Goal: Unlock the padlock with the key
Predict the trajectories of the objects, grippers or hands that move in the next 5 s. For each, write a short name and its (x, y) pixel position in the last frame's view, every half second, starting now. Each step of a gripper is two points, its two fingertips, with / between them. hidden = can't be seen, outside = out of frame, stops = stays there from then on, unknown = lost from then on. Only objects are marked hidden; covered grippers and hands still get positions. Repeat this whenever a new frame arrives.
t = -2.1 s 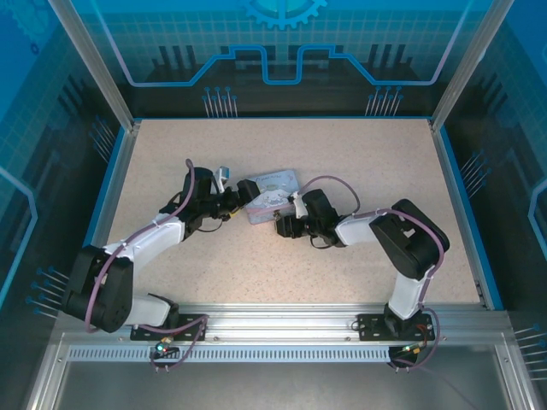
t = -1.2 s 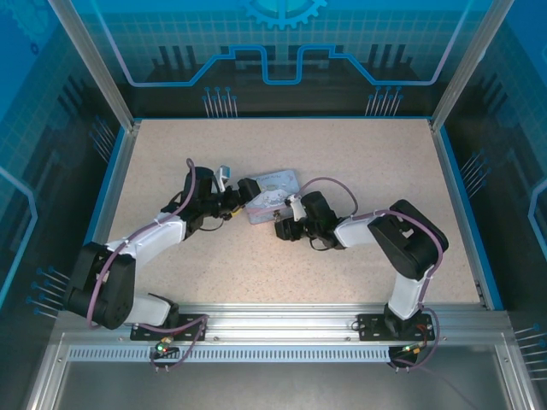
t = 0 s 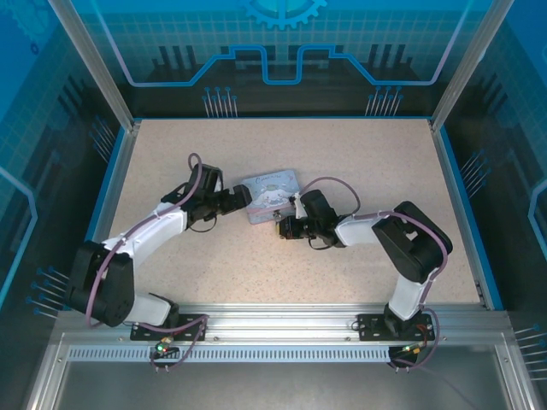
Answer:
light blue tin box: (272, 196) (272, 193) (274, 191) (273, 191) (276, 190) (283, 189) (284, 187) (286, 184) stops
small blue padlock: (278, 222) (276, 220) (274, 217) (275, 218) (280, 217) (289, 215) (288, 213) (286, 209) (286, 209) (290, 205) (294, 201)
small metal key: (280, 236) (277, 233) (273, 230) (274, 231) (280, 230) (289, 226) (288, 224) (283, 219) (281, 219) (285, 214) (289, 210)
robot's left gripper: (221, 208)/(246, 198) (220, 209)/(247, 202) (219, 210)/(246, 203) (222, 184)/(250, 178) (222, 196)/(250, 192) (224, 194)/(253, 190) (231, 193)/(259, 192) (233, 192)/(261, 189) (240, 197)/(267, 191) (241, 197)/(268, 192) (244, 202)/(270, 195)
robot's right gripper: (279, 228)/(280, 228) (276, 225)/(277, 225) (274, 223)/(275, 223) (275, 223)/(276, 223) (283, 222)/(284, 222) (291, 220)/(291, 220) (289, 217)/(290, 218) (285, 213)/(285, 214) (284, 215)/(284, 215) (285, 215)/(285, 215) (292, 204)/(292, 205)

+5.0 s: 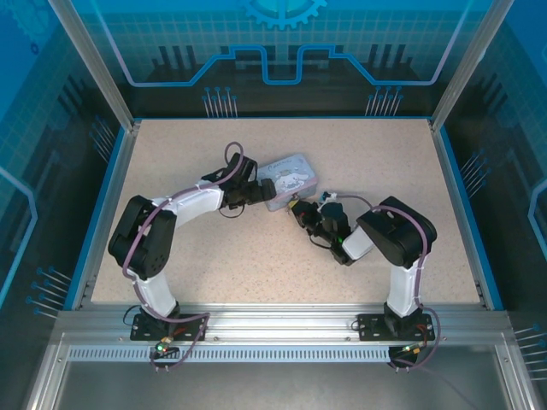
light blue tin box: (287, 182) (289, 181) (294, 177) (299, 179) (303, 182) (306, 183) (307, 182) (307, 179) stops
small blue padlock: (293, 202) (302, 197) (312, 192) (315, 196) (318, 200) (320, 201) (321, 199) (322, 195) (325, 192) (329, 190) (335, 187)
small metal key: (289, 210) (298, 205) (308, 202) (312, 206) (314, 210) (317, 211) (318, 209) (317, 204) (320, 202) (323, 199) (330, 197)
robot's left gripper: (244, 201)/(269, 194) (250, 205)/(275, 198) (243, 219)/(269, 212) (244, 208)/(271, 201) (258, 195)/(286, 190) (260, 197)/(288, 194) (262, 196)/(290, 193) (264, 195)/(291, 192) (266, 195)/(293, 192) stops
robot's right gripper: (292, 205)/(292, 205) (303, 198)/(304, 198) (314, 193)/(314, 194) (315, 203)/(316, 204) (316, 210)/(316, 211) (320, 204)/(320, 205) (320, 204)/(320, 204) (322, 195)/(322, 196) (325, 194)/(326, 195) (328, 193)/(329, 194) (337, 173)/(337, 174)

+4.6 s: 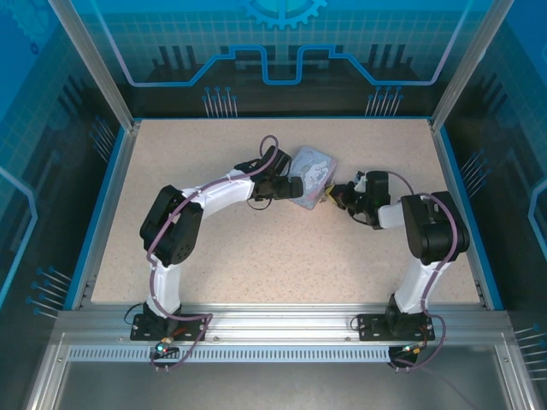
small blue padlock: (329, 190) (338, 186) (342, 189) (336, 217) (340, 238) (343, 239) (343, 239) (343, 239) (343, 239) (337, 237) (329, 235)
small metal key: (323, 199) (332, 196) (338, 199) (333, 227) (336, 247) (340, 249) (340, 249) (340, 249) (340, 249) (335, 247) (328, 246)
robot's left gripper: (269, 195)/(295, 192) (268, 195)/(295, 192) (258, 193)/(286, 191) (243, 193)/(272, 190) (230, 205)/(260, 200) (228, 205)/(258, 200) (226, 203)/(257, 198) stops
robot's right gripper: (329, 192)/(329, 192) (338, 175)/(338, 176) (342, 193)/(343, 193) (331, 228)/(331, 228) (338, 240)/(338, 241) (348, 231)/(363, 247) (336, 220)/(352, 234) (324, 222)/(341, 235) (341, 217)/(356, 232) (319, 223)/(336, 236) (316, 212)/(334, 224)

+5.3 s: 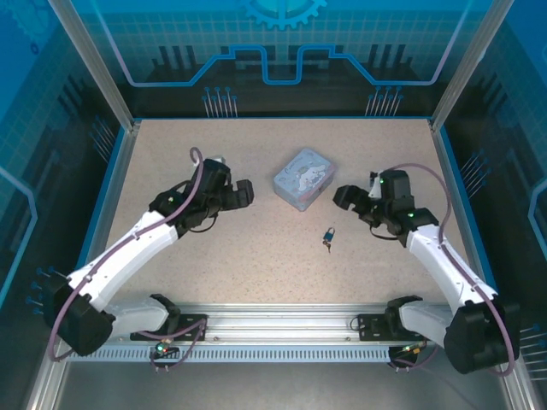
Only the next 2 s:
robot's left gripper: (214, 194)/(246, 190) (164, 192)/(197, 188) (170, 200)/(201, 197) (177, 196)/(206, 195) (178, 190)/(206, 189)
robot's right gripper: (336, 197)/(356, 209) (371, 182)/(400, 192) (369, 191)/(399, 194) (359, 197)/(389, 196) (360, 190)/(389, 189)

